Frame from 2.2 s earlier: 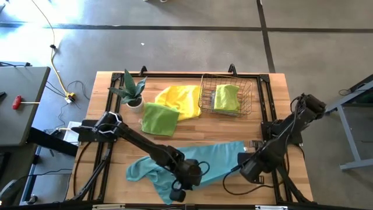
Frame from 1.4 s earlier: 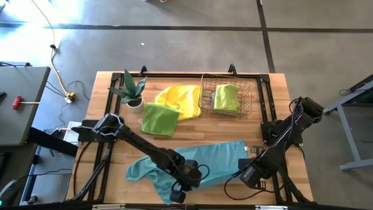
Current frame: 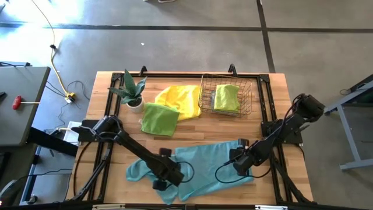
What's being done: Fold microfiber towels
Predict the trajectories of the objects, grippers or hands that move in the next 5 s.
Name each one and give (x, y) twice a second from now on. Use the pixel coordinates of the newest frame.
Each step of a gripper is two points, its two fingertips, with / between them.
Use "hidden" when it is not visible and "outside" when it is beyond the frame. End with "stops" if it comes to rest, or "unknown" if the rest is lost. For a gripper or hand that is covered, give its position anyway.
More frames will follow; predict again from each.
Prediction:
blue towel with white tag: (213, 167) (213, 165) (212, 164) (212, 164) (212, 164) (207, 157) (204, 153) stops
crumpled blue towel: (155, 175) (141, 161) (138, 156) stops
robot's left gripper: (164, 168)/(164, 172) (137, 149)/(136, 152) (154, 150)/(154, 153) (187, 152)/(187, 156) (185, 159)/(185, 162) (180, 145)/(181, 149) (179, 142)/(179, 145) (175, 163)/(174, 167) (175, 169)/(174, 174) (173, 166)/(173, 172) (172, 171)/(172, 171)
robot's right gripper: (238, 160)/(238, 155) (238, 159)/(239, 154) (231, 153)/(232, 148) (226, 142)/(227, 137) (238, 155)/(239, 150) (230, 139)/(231, 134) (230, 141)/(231, 136) (232, 163)/(233, 158) (233, 167)/(236, 162) (231, 171)/(234, 165) (231, 174)/(232, 168)

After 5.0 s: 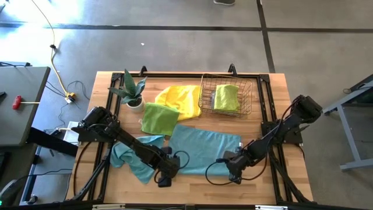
blue towel with white tag: (203, 152) (203, 154) (204, 156) (204, 156) (204, 157) (204, 160) (205, 164) (205, 165) (206, 165) (207, 167) (208, 168)
robot's left gripper: (172, 171)/(172, 171) (173, 182)/(173, 182) (175, 181)/(175, 181) (175, 181)/(175, 181) (174, 181)/(174, 182) (174, 180)/(173, 180) (174, 187)/(174, 187) (177, 184)/(176, 189) (181, 175)/(180, 179) (178, 173)/(178, 177) (179, 173)/(178, 176)
robot's right gripper: (231, 174)/(232, 168) (216, 167)/(216, 160) (197, 170)/(197, 164) (189, 179)/(188, 172) (188, 177)/(187, 171) (201, 191)/(199, 186) (205, 191)/(203, 186) (204, 187)/(202, 182) (203, 182)/(201, 177) (209, 192)/(208, 186) (214, 190)/(213, 185)

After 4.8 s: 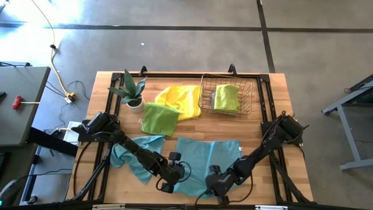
robot's right gripper: (214, 195)/(212, 189) (217, 183)/(216, 177) (227, 189)/(227, 182) (241, 176)/(242, 170) (240, 190)/(241, 183) (240, 188)/(242, 182) (238, 187)/(240, 182) (238, 192)/(239, 186) (240, 197)/(240, 197) (246, 206)/(246, 201) (239, 191)/(240, 186)

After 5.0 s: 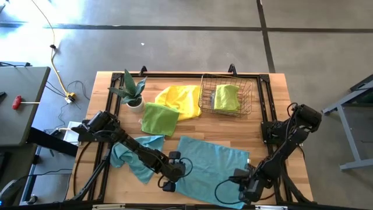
blue towel with white tag: (212, 173) (210, 168) (209, 156) stops
robot's left gripper: (179, 174)/(179, 177) (180, 172)/(180, 175) (182, 163)/(182, 166) (183, 160)/(182, 164) (180, 154)/(180, 157) stops
robot's right gripper: (239, 191)/(240, 186) (237, 175)/(239, 170) (238, 156)/(239, 151) (236, 154)/(236, 149) (235, 162)/(238, 159) (243, 157)/(248, 153) (242, 152)/(247, 149) (240, 153)/(245, 150) (239, 156)/(244, 153) (239, 156)/(242, 154) (241, 156)/(242, 155)

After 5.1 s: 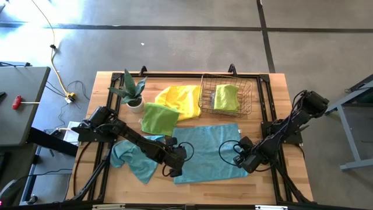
blue towel with white tag: (209, 154) (215, 156) (214, 156) (206, 156) (202, 157) (200, 158) stops
robot's left gripper: (181, 157)/(182, 160) (183, 158)/(184, 161) (186, 161)/(186, 165) (181, 167)/(181, 171) (177, 171)/(177, 175) (175, 175)/(175, 178) (175, 174)/(175, 178) (183, 174)/(182, 177) (199, 172)/(198, 175) (182, 179)/(181, 183) (178, 184)/(178, 187)
robot's right gripper: (242, 156)/(242, 156) (249, 155)/(249, 155) (240, 154)/(241, 154) (213, 150)/(213, 150) (200, 154)/(200, 154) (192, 158)/(192, 158) (189, 160)/(190, 158) (205, 171)/(205, 164) (210, 169)/(212, 163) (204, 168)/(206, 163) (204, 169)/(206, 165)

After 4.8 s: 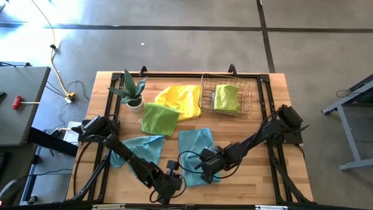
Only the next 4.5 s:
robot's left gripper: (179, 183)/(178, 186) (177, 186)/(176, 189) (173, 191)/(172, 195) (170, 195)/(169, 199) (174, 189)/(174, 193) (200, 163)/(200, 167) (206, 147)/(206, 155) (208, 141)/(209, 148) (205, 141)/(206, 147) (202, 139)/(204, 145)
robot's right gripper: (204, 169)/(206, 164) (204, 168)/(205, 166) (196, 173)/(196, 173) (191, 176)/(191, 176) (195, 183)/(195, 177) (222, 160)/(223, 155) (219, 158)/(220, 153) (212, 157)/(214, 152) stops

